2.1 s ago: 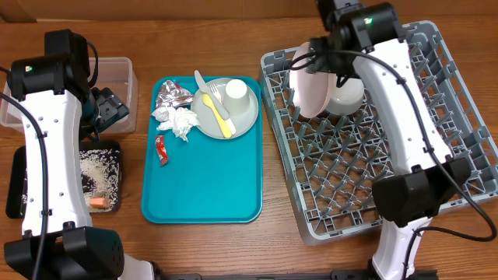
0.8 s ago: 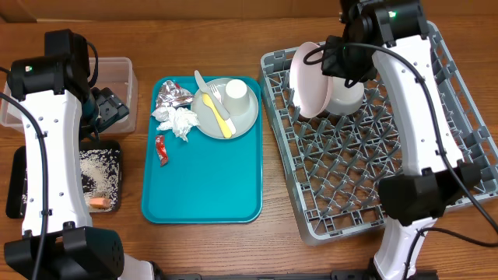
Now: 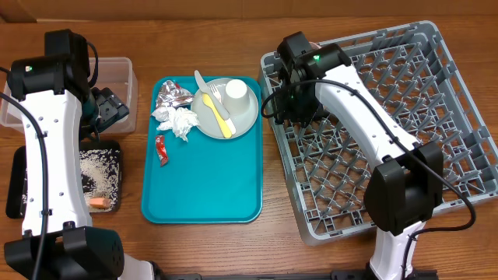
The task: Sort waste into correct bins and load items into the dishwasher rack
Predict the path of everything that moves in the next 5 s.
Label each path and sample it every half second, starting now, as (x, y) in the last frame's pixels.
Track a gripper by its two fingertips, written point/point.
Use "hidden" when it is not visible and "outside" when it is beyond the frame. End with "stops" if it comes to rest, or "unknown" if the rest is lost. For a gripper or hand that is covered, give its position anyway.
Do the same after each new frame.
grey dishwasher rack: (379, 130) (379, 130) (379, 129) (383, 128) (387, 127) stops
pink plate: (310, 80) (311, 79) (313, 77) (318, 72) (324, 68) (328, 65) stops
light grey bowl: hidden (343, 93) (344, 92) (348, 89) (354, 86) (358, 85) stops
robot's right gripper: (276, 122)/(298, 119) (273, 134)/(284, 132) (276, 124)/(281, 123) (280, 112)/(281, 112) (288, 102)/(289, 102) (289, 99)/(301, 100) (243, 85)/(279, 81) (223, 80)/(258, 74) (223, 91)/(257, 83) (223, 97)/(253, 90) (228, 96)/(249, 91)

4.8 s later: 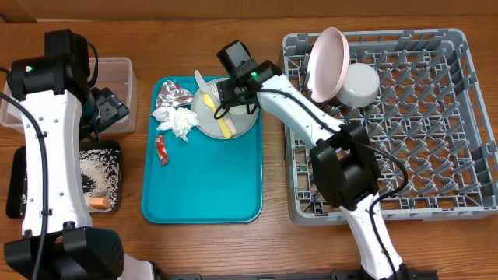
white cup: (237, 96) (240, 88) (288, 61) (399, 34) (421, 59) (423, 82) (421, 86) (419, 89) (419, 89) (419, 89) hidden
robot's left gripper: (76, 147)/(114, 120) (76, 147)/(114, 120) (76, 147)/(114, 120) (76, 147)/(114, 120) (76, 147)/(114, 120) (76, 147)/(114, 120) (76, 147)/(114, 120) (76, 147)/(114, 120) (76, 147)/(114, 120) (76, 147)/(114, 120) (86, 132)/(121, 103)
robot's right gripper: (226, 97)/(250, 91) (228, 90)/(249, 85) (266, 33)/(292, 33) (397, 20)/(424, 30) (417, 48)/(441, 59) (417, 70)/(440, 81) (411, 73)/(442, 88) (406, 34)/(441, 57) (308, 35)/(348, 41) (288, 28)/(332, 26) (315, 20)/(361, 21)

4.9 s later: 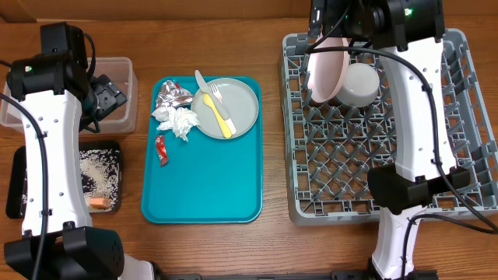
crumpled white napkin: (177, 122) (177, 122) (177, 122) (177, 122) (177, 122) (176, 124) (173, 123) (154, 99) (109, 81) (77, 106) (79, 113)
robot's left gripper: (76, 133)/(112, 104) (120, 134)/(153, 105) (157, 129)/(199, 114) (141, 137)/(177, 117) (157, 140)/(189, 124) (167, 133)/(180, 127) (172, 137)/(172, 137) (161, 100)/(161, 100) (83, 80)/(83, 80) (43, 106)/(75, 75) (75, 87)/(110, 61)

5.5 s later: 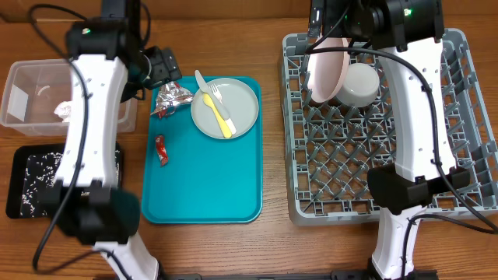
crumpled foil wrapper: (173, 96) (173, 96) (174, 96) (175, 96) (174, 93) (173, 94) (174, 96) (174, 97) (176, 98) (180, 97) (174, 73)
robot's left gripper: (139, 92)/(174, 77) (160, 105)/(186, 90) (170, 109)/(187, 95) (177, 109)/(178, 109) (152, 101)/(178, 76) (159, 112)/(178, 84) (165, 115)/(181, 88) (162, 120)/(175, 94) (167, 112)/(172, 102) (168, 105)/(169, 105) (158, 77)/(158, 77)

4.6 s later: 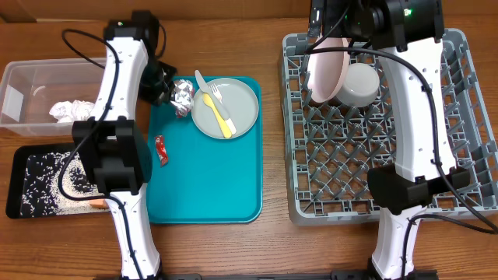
crumpled foil wrapper: (181, 97) (172, 67) (98, 59) (92, 102) (98, 104) stops
robot's left gripper: (167, 100)/(167, 100) (154, 69)/(154, 69) (81, 69)/(81, 68) (47, 103)/(65, 66) (63, 94)/(88, 62) (113, 76)/(146, 49) (167, 77)/(204, 63) (172, 79)/(207, 65) (136, 115)/(176, 95) (142, 143)/(177, 125) (147, 150)/(176, 135)

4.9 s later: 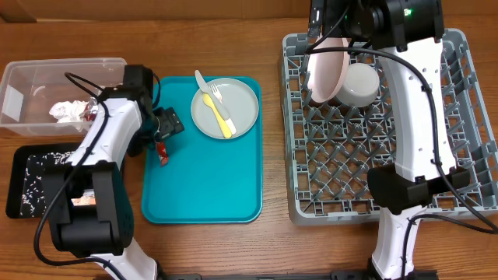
red sauce packet: (161, 150) (162, 150) (162, 151) (147, 141) (106, 117) (67, 97) (57, 114) hidden hidden hidden hidden
robot's left gripper: (144, 149)/(175, 132) (153, 158)/(179, 143) (158, 155)/(175, 146) (163, 151)/(164, 151) (158, 116)/(159, 116) (62, 80)/(63, 79) (28, 100)/(47, 76) (36, 125)/(64, 85) (71, 153)/(105, 116) (69, 152)/(104, 116) (51, 149)/(89, 115)
robot's right gripper: (315, 20)/(362, 20) (315, 20)/(362, 20) (315, 20)/(362, 20) (315, 20)/(362, 20) (315, 20)/(362, 20) (315, 20)/(362, 20) (315, 20)/(362, 20) (315, 20)/(362, 20) (315, 20)/(362, 20) (315, 20)/(362, 20) (288, 24)/(330, 24)

